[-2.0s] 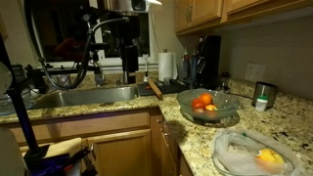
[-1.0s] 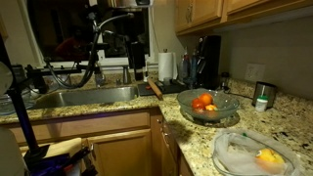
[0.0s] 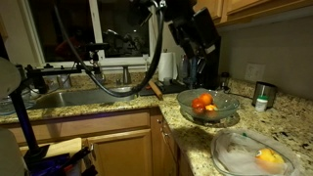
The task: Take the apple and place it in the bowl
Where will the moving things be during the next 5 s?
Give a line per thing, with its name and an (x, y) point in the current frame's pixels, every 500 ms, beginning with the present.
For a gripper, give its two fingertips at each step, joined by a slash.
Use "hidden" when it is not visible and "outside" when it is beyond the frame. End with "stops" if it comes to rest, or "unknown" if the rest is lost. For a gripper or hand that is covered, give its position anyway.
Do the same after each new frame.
black two-finger gripper: (193, 58)/(211, 52) (217, 80)/(241, 82) (231, 88)/(257, 93) (242, 92)/(270, 99) (248, 93)/(278, 106) (252, 98)/(281, 111) (249, 100)/(277, 114) (256, 116)/(285, 134) (259, 128)/(287, 148) (258, 134)/(284, 156) (258, 137)/(284, 158)

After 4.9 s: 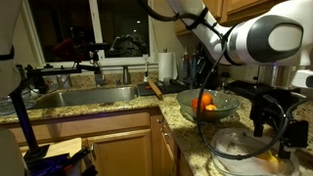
black two-finger gripper: (258, 137)/(284, 158) (257, 139)/(283, 160) (259, 140)/(285, 160) (262, 142)/(287, 161) (268, 149)/(278, 157) (266, 148)/(282, 160) (263, 147)/(285, 164) (261, 149)/(287, 167) (264, 151)/(286, 166) (263, 150)/(288, 167) (263, 149)/(290, 168)

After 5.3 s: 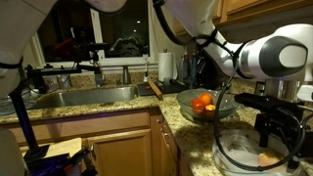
yellow-red apple: (271, 162) (272, 162) (271, 162) (271, 162) (270, 162) (269, 161) (268, 161) (269, 162) (267, 152) (265, 142) (259, 131)
black two-finger gripper: (263, 147)/(292, 168) (260, 138)/(288, 156) (257, 139)/(284, 156) (256, 144)/(284, 162) (256, 149)/(284, 167) (256, 153)/(284, 171) (257, 156)/(285, 174) (260, 157)/(282, 173) (258, 148)/(280, 163) (256, 138)/(278, 153) (251, 128)/(272, 142)

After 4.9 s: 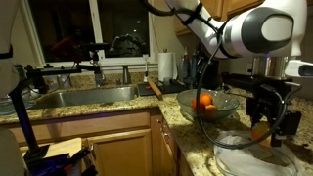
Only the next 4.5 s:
yellow-red apple: (263, 134) (250, 122) (236, 108) (222, 98) (223, 90) (226, 91) (225, 94) (221, 100) (221, 105) (222, 105)
black two-finger gripper: (254, 131)/(276, 146) (243, 120)/(263, 133) (229, 107)/(246, 117) (216, 98)/(231, 106) (217, 90)/(231, 96) (220, 90)/(234, 96) (218, 93)/(232, 100) (214, 99)/(229, 104) (214, 96)/(234, 101) (214, 95)/(236, 100)

